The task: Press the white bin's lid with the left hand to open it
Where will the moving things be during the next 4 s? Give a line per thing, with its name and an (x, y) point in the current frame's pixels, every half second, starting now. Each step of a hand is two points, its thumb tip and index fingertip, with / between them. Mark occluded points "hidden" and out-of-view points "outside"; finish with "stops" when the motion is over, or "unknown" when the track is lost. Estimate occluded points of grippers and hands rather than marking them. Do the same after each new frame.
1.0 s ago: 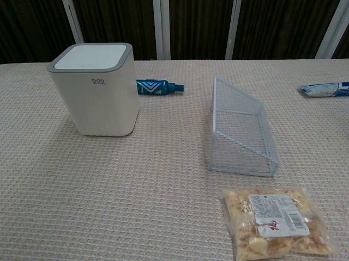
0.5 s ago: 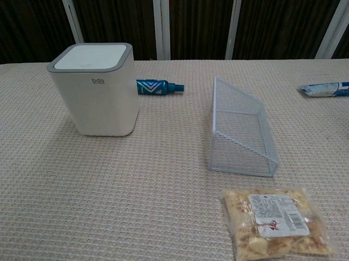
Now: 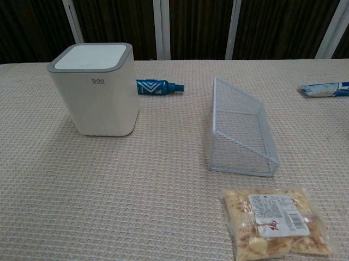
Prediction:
left robot hand: outside outside outside (25, 55)/(64, 42) (61, 74)/(96, 61) (67, 78)/(99, 61) (20, 40)/(46, 0) outside outside

